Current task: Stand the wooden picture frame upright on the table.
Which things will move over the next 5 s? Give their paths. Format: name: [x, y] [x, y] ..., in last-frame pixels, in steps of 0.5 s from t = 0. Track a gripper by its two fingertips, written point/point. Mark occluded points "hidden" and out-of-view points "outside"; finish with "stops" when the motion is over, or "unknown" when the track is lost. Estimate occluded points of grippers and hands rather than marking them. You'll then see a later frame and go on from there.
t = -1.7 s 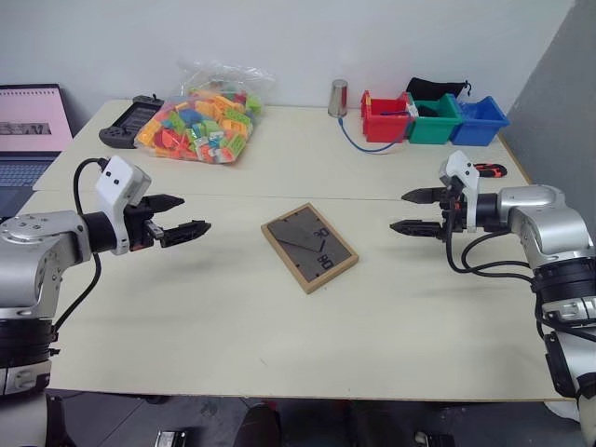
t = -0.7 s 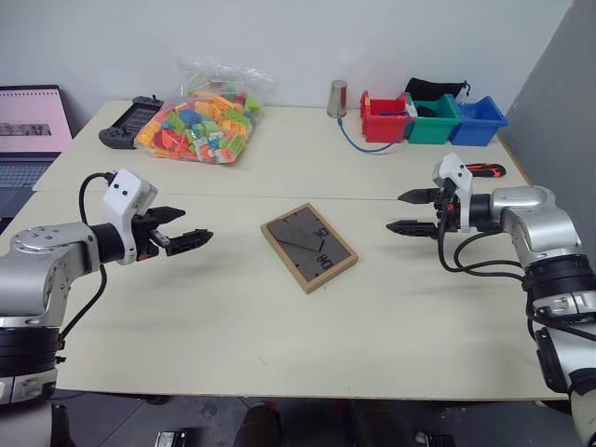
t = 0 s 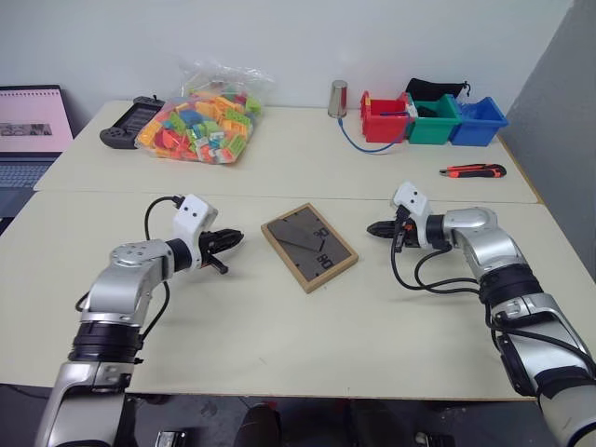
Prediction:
wooden picture frame: [309, 248] [304, 249] [301, 250] [301, 251] [301, 252] [307, 258] [311, 264] stops
left gripper: [239, 232]/[244, 236] [260, 225]/[263, 228] [271, 225]/[273, 228] [270, 236]/[272, 239] [269, 248]/[271, 250] [273, 261]/[275, 264] [277, 267]/[279, 270] [277, 268]/[279, 271] [268, 265]/[270, 267] [263, 262]/[267, 262] [277, 264]/[282, 261]
right gripper: [368, 227]/[367, 230] [346, 246]/[345, 249] [333, 257]/[332, 260] [333, 259]/[332, 261] [333, 260]/[332, 263] [340, 264]/[339, 267] [346, 270]/[345, 272] [345, 273]/[344, 275] [348, 270]/[347, 273] [353, 262]/[352, 265] [349, 261]/[348, 264]

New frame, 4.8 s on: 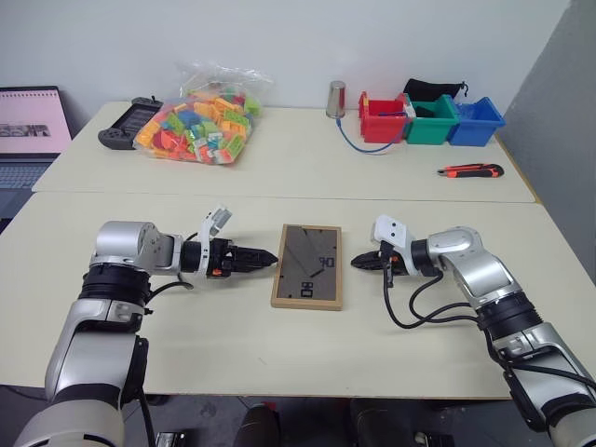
wooden picture frame: [309, 266] [305, 266] [301, 266] [300, 271] [304, 267] [305, 237] [302, 226] [305, 228] [307, 229] [309, 233] [312, 239]
left gripper: [274, 262]/[278, 259] [281, 268]/[287, 265] [287, 275]/[295, 271] [293, 284]/[300, 283] [294, 283]/[300, 282] [299, 259]/[304, 258] [297, 251]/[302, 249] [297, 252]/[302, 250] [299, 253]/[303, 251] [300, 257]/[305, 255] [302, 262]/[307, 262]
right gripper: [352, 261]/[351, 264] [344, 261]/[343, 264] [335, 261]/[334, 264] [332, 260]/[330, 263] [329, 260]/[327, 263] [358, 235]/[356, 242] [331, 206]/[330, 223] [309, 203]/[303, 222] [313, 218]/[310, 230] [328, 204]/[328, 224] [340, 197]/[339, 225]

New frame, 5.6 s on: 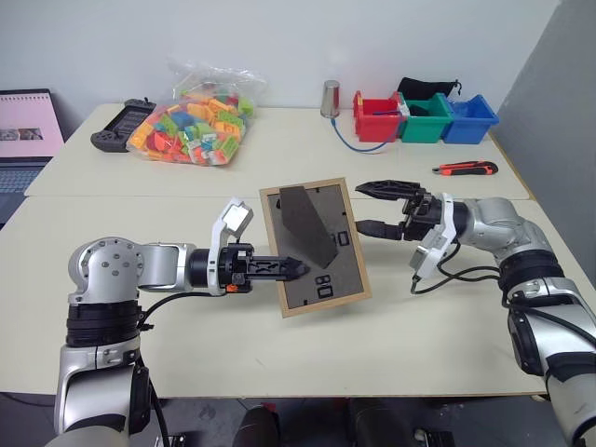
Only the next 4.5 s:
wooden picture frame: [315, 247] [318, 250] [322, 255] [326, 258] [329, 252] [316, 220] [293, 171] [267, 205] [270, 221] [273, 220]
left gripper: [304, 269]/[310, 269] [306, 271]/[312, 271] [310, 276]/[316, 276] [309, 276]/[315, 277] [282, 261]/[293, 264] [213, 219]/[238, 231] [175, 184]/[213, 208] [184, 216]/[216, 239] [183, 218]/[215, 242] [187, 220]/[218, 243]
right gripper: [355, 189]/[352, 225] [332, 209]/[339, 239] [327, 221]/[330, 228] [329, 224]/[331, 231] [336, 222]/[339, 232] [332, 206]/[334, 226] [306, 190]/[296, 200] [281, 224]/[272, 231] [281, 237]/[273, 250] [324, 244]/[319, 272]

